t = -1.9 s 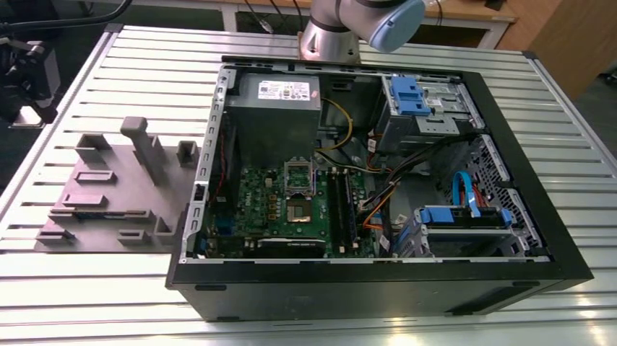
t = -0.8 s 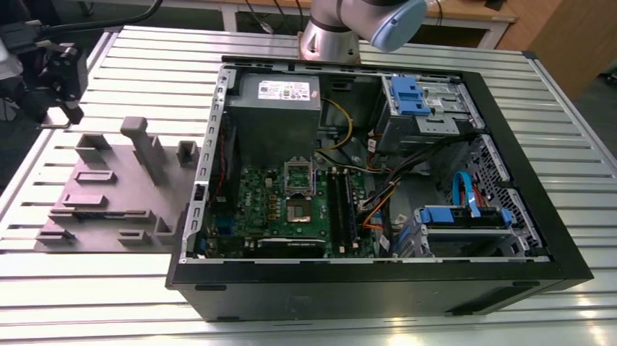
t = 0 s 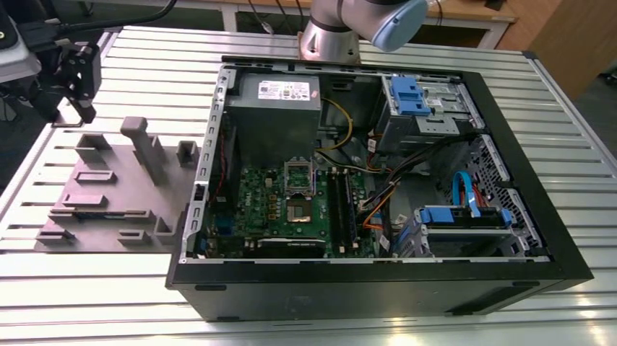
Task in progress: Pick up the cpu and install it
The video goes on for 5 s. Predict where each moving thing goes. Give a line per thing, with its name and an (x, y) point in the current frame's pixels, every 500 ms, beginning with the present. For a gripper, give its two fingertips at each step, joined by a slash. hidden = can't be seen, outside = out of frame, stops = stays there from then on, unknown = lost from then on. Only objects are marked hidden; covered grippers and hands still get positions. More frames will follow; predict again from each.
square silver CPU: (67, 116) (71, 116) (75, 116) (79, 116) (85, 115) (98, 116) (112, 116) (127, 116) (130, 116) stops
gripper: (91, 128)/(59, 128) (90, 127)/(58, 127) (90, 127)/(58, 127) (95, 127)/(63, 127) (104, 127)/(73, 127) (117, 127)/(85, 127) (131, 127)/(100, 127) (146, 127)/(115, 127) (151, 127)/(120, 127) stops

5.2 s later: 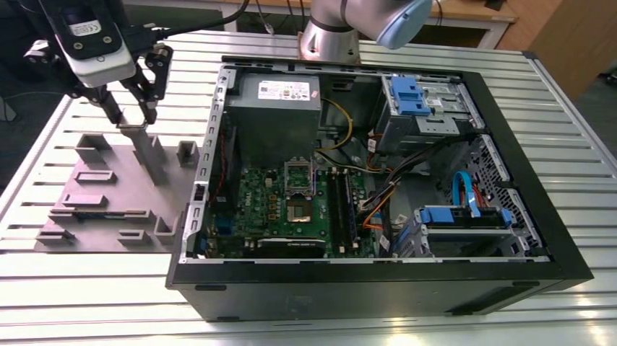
square silver CPU: (133, 116) (133, 116) (136, 116) (145, 117) (154, 117) (162, 118) (171, 118) stops
gripper: (152, 127)/(121, 127) (153, 127)/(122, 127) (153, 127)/(123, 127) (161, 127)/(131, 128) (171, 127)/(141, 128) (181, 127)/(151, 128) (190, 127)/(159, 128) stops

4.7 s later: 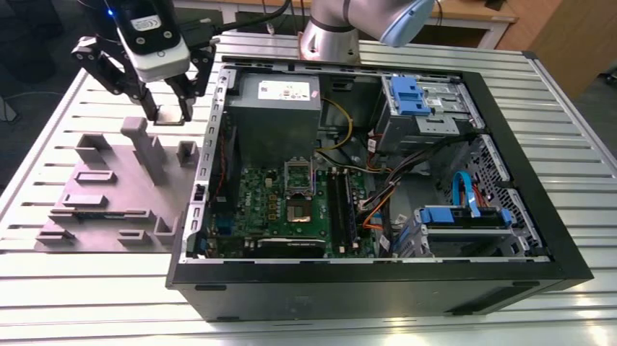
square silver CPU: (169, 114) (172, 114) (177, 115) (182, 115) (187, 115) (193, 115) (197, 115) (201, 115) (205, 116) (209, 116) (213, 116)
gripper: (188, 124)/(158, 124) (191, 124)/(160, 124) (197, 124)/(166, 124) (201, 124)/(171, 124) (206, 124)/(175, 124) (212, 124)/(181, 124) (215, 124)/(185, 124) (221, 124)/(190, 124) (224, 124)/(194, 124) (227, 124)/(197, 124) (230, 124)/(200, 124)

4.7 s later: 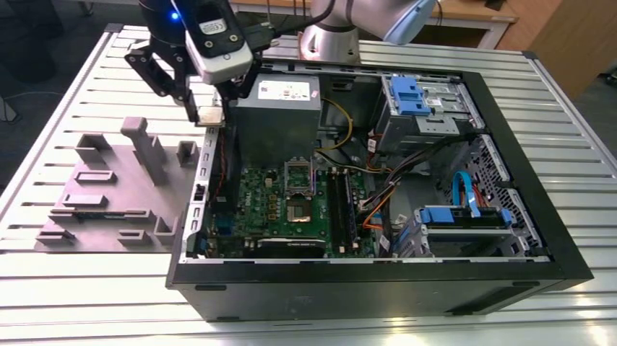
square silver CPU: (210, 116) (216, 116) (221, 116) (227, 116) (232, 116) (241, 117) (252, 117) (263, 118) (276, 118) (289, 119) (300, 119)
gripper: (228, 124)/(198, 124) (231, 124)/(201, 124) (236, 124)/(206, 124) (241, 124)/(211, 124) (248, 124)/(219, 124) (257, 124)/(228, 124) (268, 125)/(238, 125) (279, 125)/(250, 125) (292, 125)/(264, 125) (305, 126)/(276, 126) (315, 126)/(287, 126)

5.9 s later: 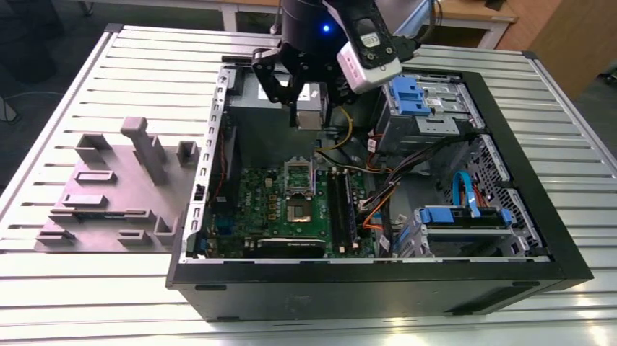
square silver CPU: (309, 120) (309, 123) (308, 126) (308, 131) (308, 136) (307, 142) (307, 147) (307, 152) (307, 157) (306, 161) (306, 164)
gripper: (325, 126)/(297, 126) (325, 127)/(297, 127) (325, 131)/(297, 132) (324, 136)/(297, 136) (324, 141)/(296, 141) (323, 147)/(297, 147) (323, 153)/(297, 153) (323, 158)/(296, 158) (323, 162)/(296, 162) (323, 166)/(296, 166) (322, 169)/(296, 170)

